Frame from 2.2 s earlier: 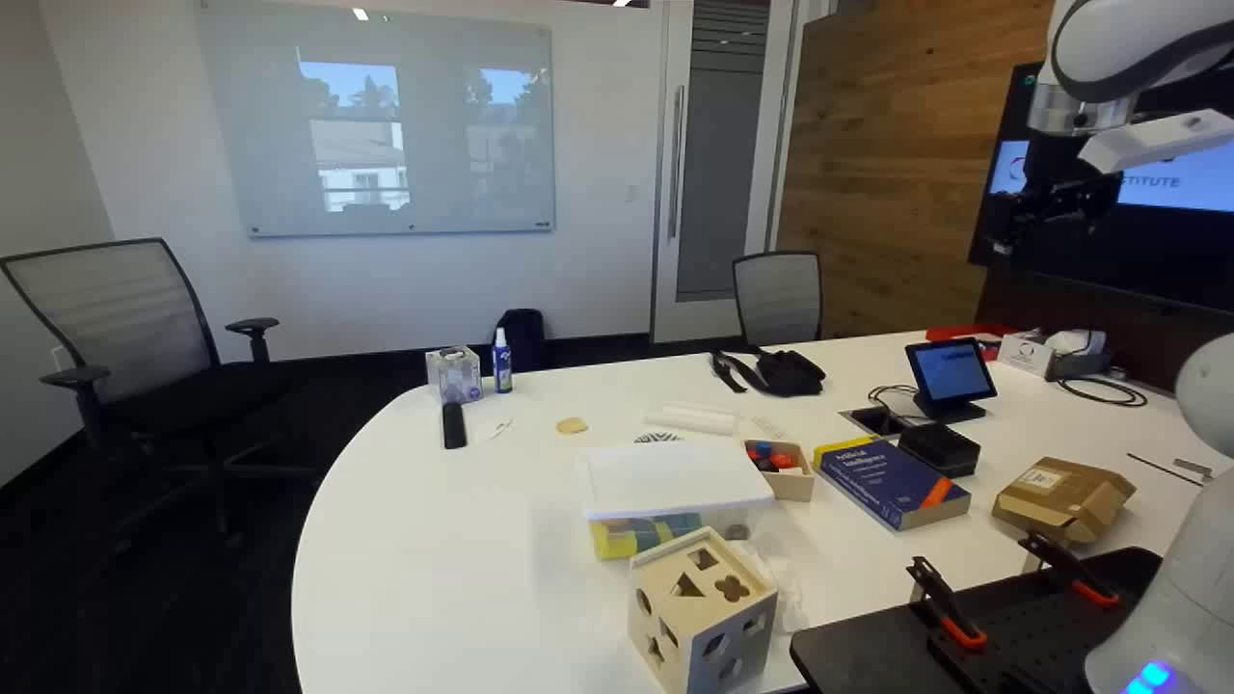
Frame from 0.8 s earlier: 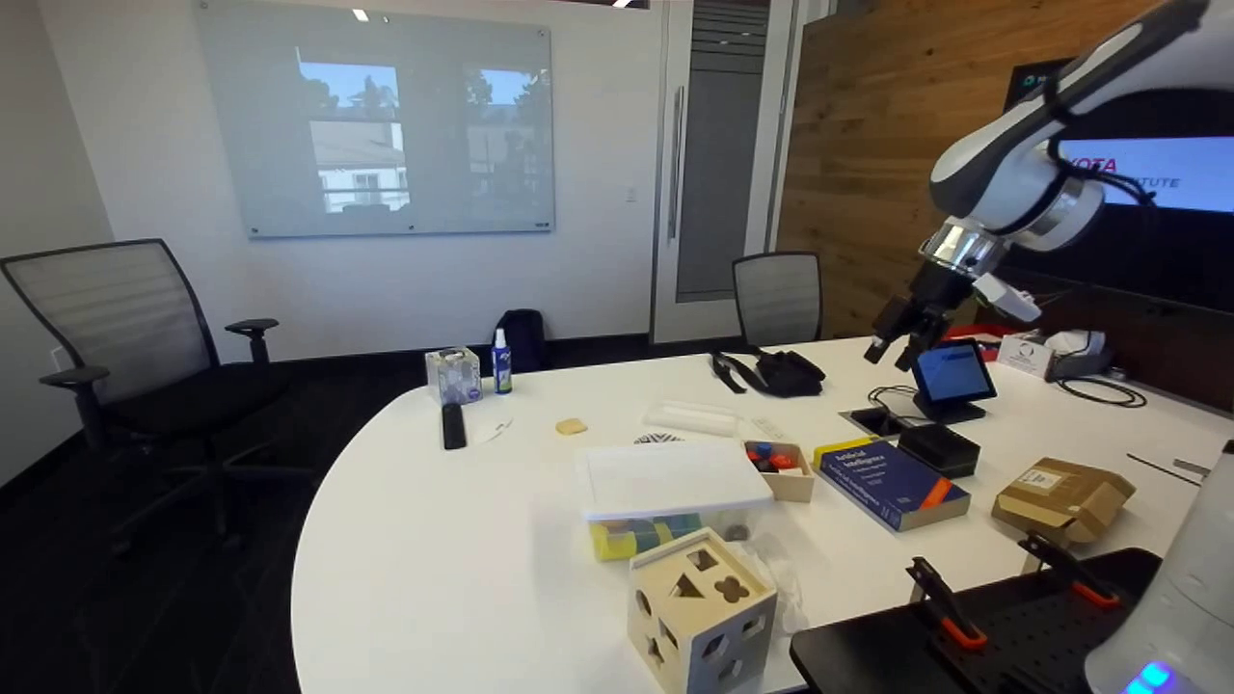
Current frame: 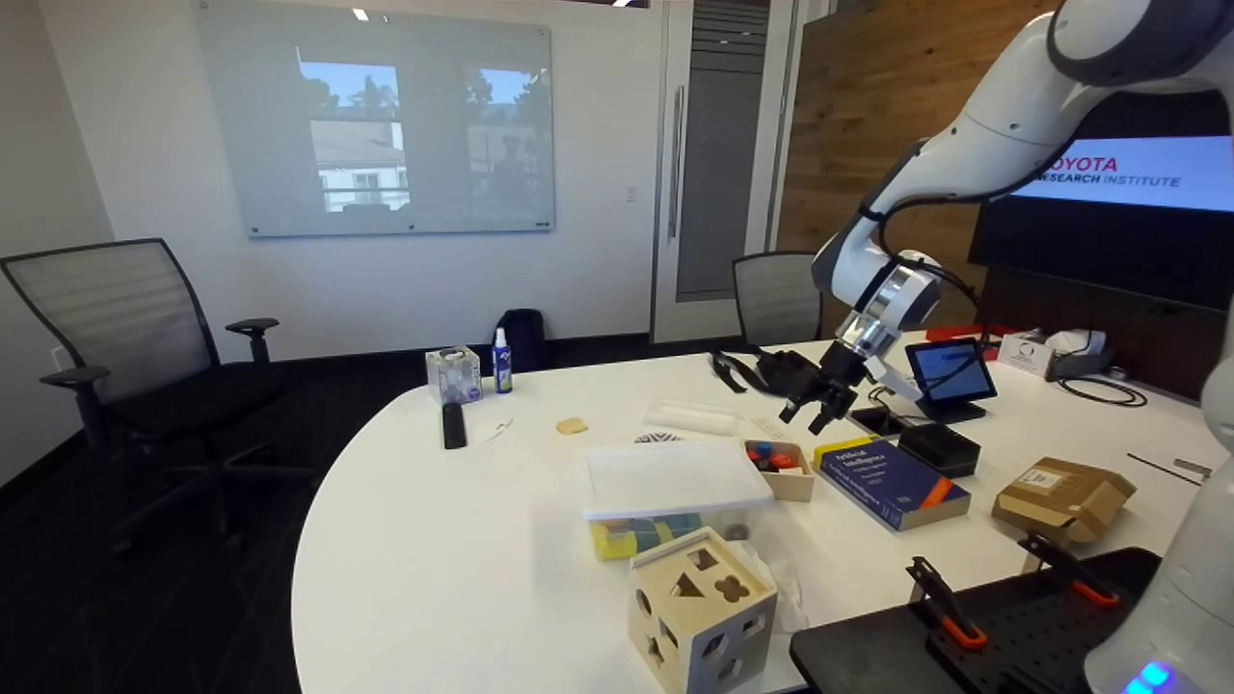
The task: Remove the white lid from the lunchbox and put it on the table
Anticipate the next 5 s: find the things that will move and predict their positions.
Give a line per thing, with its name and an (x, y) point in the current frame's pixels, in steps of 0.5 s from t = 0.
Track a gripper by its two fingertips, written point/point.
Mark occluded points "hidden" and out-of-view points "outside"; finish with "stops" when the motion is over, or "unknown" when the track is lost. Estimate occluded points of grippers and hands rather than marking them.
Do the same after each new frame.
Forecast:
white plastic lid: (669, 474) (668, 474) (667, 474) (660, 477) (652, 477) (644, 472) (640, 472) stops
clear lunchbox with colorful toys: (671, 505) (671, 505) (671, 505) (663, 508) (656, 510) stops
gripper: (813, 432)/(786, 422) (784, 459)/(759, 448) (761, 472)/(738, 462) (750, 476)/(742, 472) (746, 466)/(741, 465) (737, 458)/(732, 456) (731, 416)/(727, 412) (754, 376)/(749, 367) (753, 420)/(735, 396) (724, 469)/(701, 446) (716, 491)/(691, 471)

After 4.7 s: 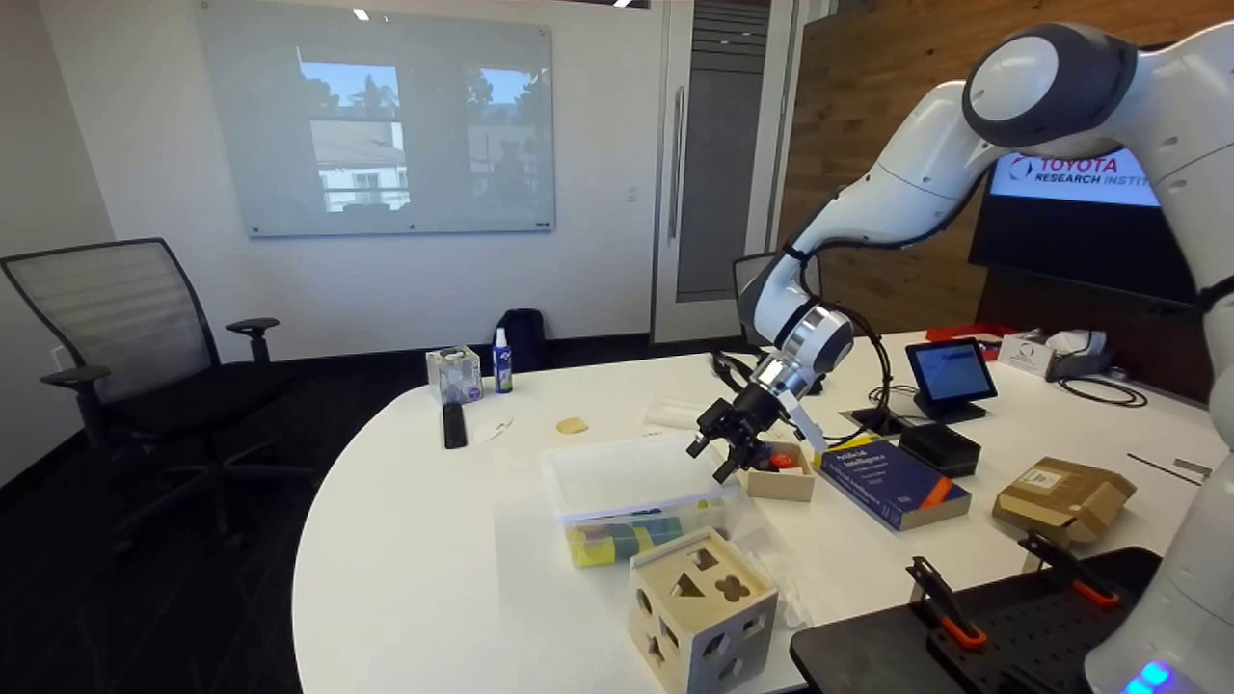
white plastic lid: (636, 474) (630, 474) (629, 474) (623, 471) (611, 472) (603, 471) (594, 469) (577, 464) (560, 472) (552, 469) (550, 463)
gripper: (717, 480)/(693, 458) (717, 500)/(691, 479) (720, 504)/(691, 489) (719, 503)/(689, 497) (706, 492)/(678, 488) (685, 495)/(662, 497) (650, 508)/(631, 515) (616, 502)/(599, 514) (585, 493)/(570, 508) (582, 499)/(571, 520) (633, 511)/(624, 536)

